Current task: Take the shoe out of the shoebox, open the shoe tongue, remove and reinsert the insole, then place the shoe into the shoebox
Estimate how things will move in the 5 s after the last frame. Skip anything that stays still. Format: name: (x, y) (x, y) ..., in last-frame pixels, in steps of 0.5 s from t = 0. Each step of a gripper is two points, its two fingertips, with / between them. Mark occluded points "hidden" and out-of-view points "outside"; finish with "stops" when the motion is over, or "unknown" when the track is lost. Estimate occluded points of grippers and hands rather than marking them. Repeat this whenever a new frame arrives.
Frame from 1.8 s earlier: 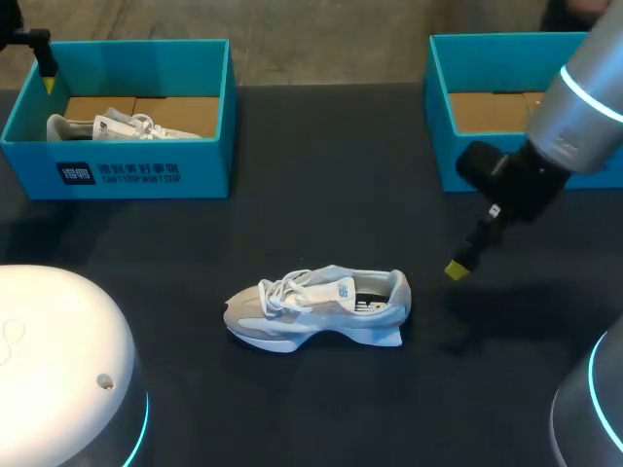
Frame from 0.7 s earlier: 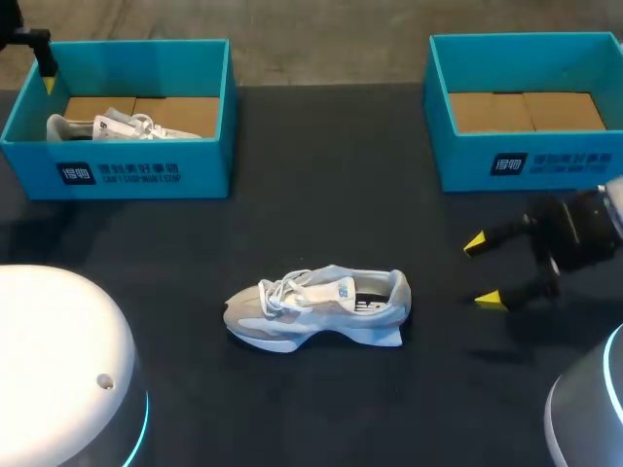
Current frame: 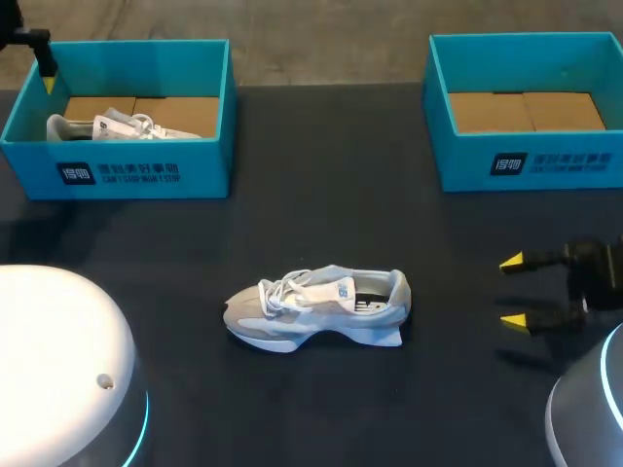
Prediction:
robot's right gripper: (502, 319)/(502, 272) (497, 320)/(496, 275) (462, 330)/(461, 285) (430, 334)/(432, 290) (415, 331)/(418, 287) (400, 331)/(404, 289) (388, 332)/(393, 291) (377, 333)/(382, 291) (370, 333)/(373, 290) (363, 335)/(364, 291) (363, 334)/(364, 294)

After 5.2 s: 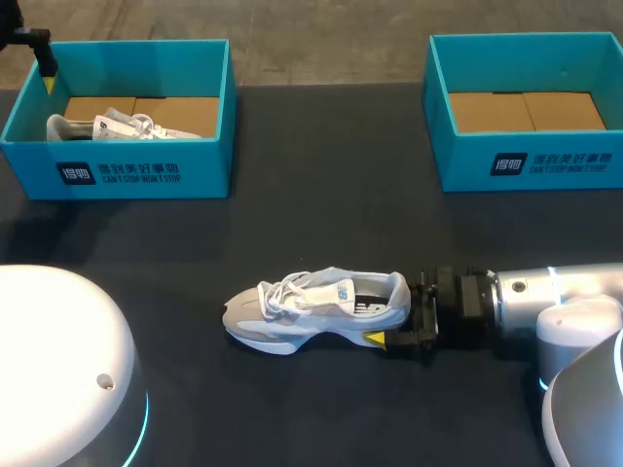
robot's left gripper: (46, 89)/outside (96, 106)/(38, 108) (149, 157)/(90, 157) (173, 177)/(111, 177) (183, 180)/(121, 186) (222, 213)/(169, 235) (237, 223)/(205, 252) (254, 231)/(256, 267) (266, 261)/(298, 295) (269, 267)/(322, 287) (295, 285)/(353, 285)

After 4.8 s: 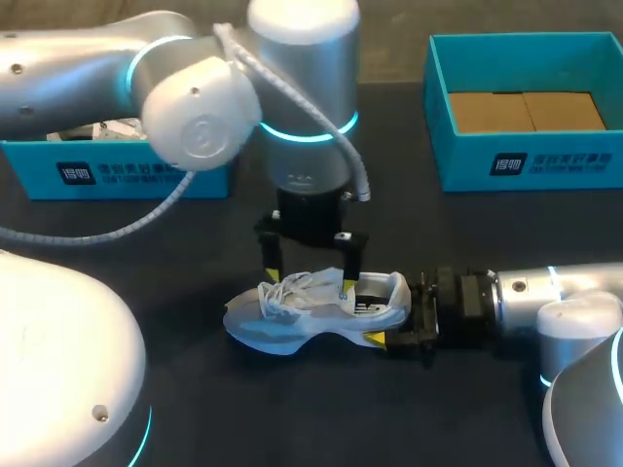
robot's left gripper: (283, 279)/(342, 287) (306, 283)/(361, 278) (311, 290)/(364, 289) (315, 294)/(366, 301) (301, 292)/(344, 304) (298, 290)/(335, 301) (299, 291)/(324, 296) (312, 291)/(315, 292) (278, 295)/(281, 295) (234, 309)/(236, 308) (220, 317)/(237, 307)

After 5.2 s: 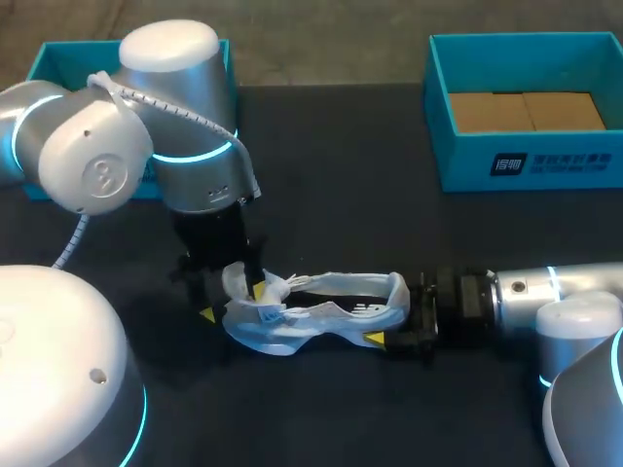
robot's left gripper: (215, 316)/(247, 299) (214, 304)/(272, 279) (268, 291)/(297, 290) (299, 281)/(300, 281) (314, 274)/(314, 275) (325, 273)/(325, 274) (350, 263)/(350, 264) (365, 284)/(365, 284) (353, 307)/(353, 308) (344, 321)/(343, 322) (343, 328)/(343, 329)

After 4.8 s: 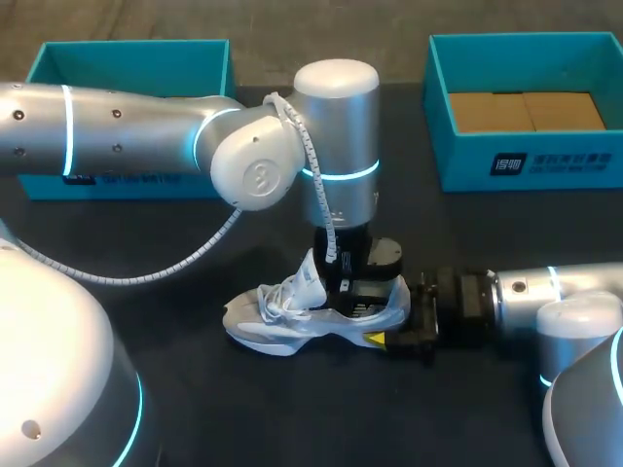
robot's left gripper: (342, 327)/(342, 328) (344, 319)/(343, 332) (344, 315)/(343, 334) (342, 307)/(341, 327) (340, 300)/(340, 317) (344, 303)/(344, 305) (332, 296)/(332, 297) (336, 291)/(334, 297) (349, 263)/(341, 304) (352, 272)/(349, 316) (365, 280)/(364, 317)

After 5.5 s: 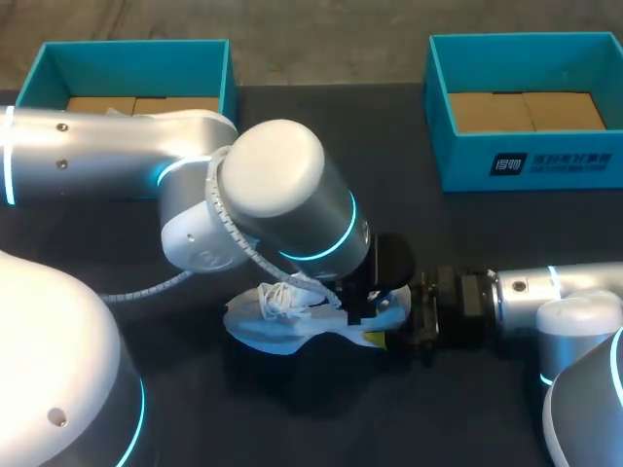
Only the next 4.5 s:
robot's left gripper: (372, 285)/(373, 311) (372, 295)/(372, 297) (371, 286)/(371, 288) (373, 280)/(373, 282) (384, 272)/(384, 273) (389, 274)/(389, 282) (379, 267)/(383, 308) (366, 277)/(370, 305) (367, 282)/(372, 308) (371, 281)/(377, 306)

